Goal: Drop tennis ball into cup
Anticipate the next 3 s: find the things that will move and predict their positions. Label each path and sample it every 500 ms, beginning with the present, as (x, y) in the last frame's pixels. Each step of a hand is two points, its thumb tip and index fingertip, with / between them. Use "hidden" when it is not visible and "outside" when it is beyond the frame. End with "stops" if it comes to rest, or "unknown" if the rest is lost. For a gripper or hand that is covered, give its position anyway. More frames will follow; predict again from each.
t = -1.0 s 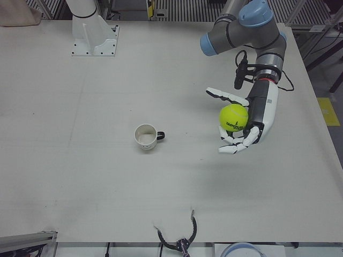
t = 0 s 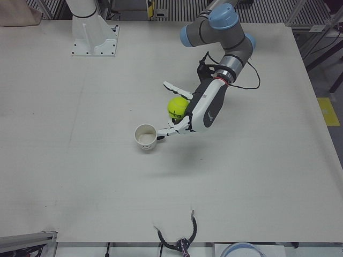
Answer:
yellow tennis ball: (178, 108) (165, 115) (152, 121) (150, 126) (148, 132) (146, 137) (148, 138)
five-fingered robot hand: (165, 84)/(158, 133) (154, 91)/(146, 139) (143, 99)/(133, 146) (138, 102)/(131, 148) (133, 105)/(128, 151) (128, 108)/(125, 154) (212, 96)/(220, 155)

